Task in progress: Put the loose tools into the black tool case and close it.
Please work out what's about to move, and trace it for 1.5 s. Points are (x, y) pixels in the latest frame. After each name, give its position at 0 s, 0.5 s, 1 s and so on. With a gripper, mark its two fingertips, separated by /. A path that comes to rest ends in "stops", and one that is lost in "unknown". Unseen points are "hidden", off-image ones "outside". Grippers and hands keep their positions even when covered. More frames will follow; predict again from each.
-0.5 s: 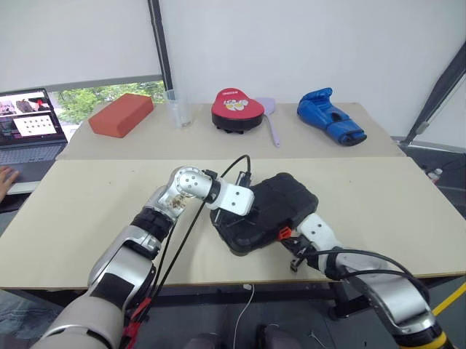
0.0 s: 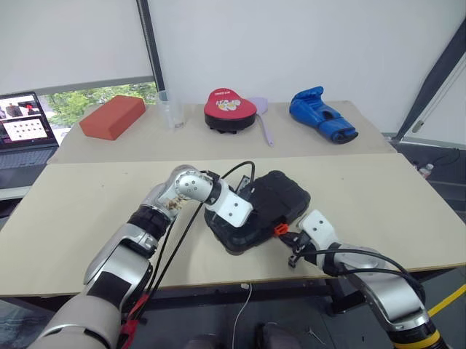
left gripper: (251, 226)/(256, 220) (250, 224)/(255, 218) (245, 219)/(250, 212) (226, 214)/(232, 204)
right gripper: (281, 233)/(279, 236) (283, 226)/(281, 230) (288, 208)/(285, 214) (303, 201)/(296, 212)

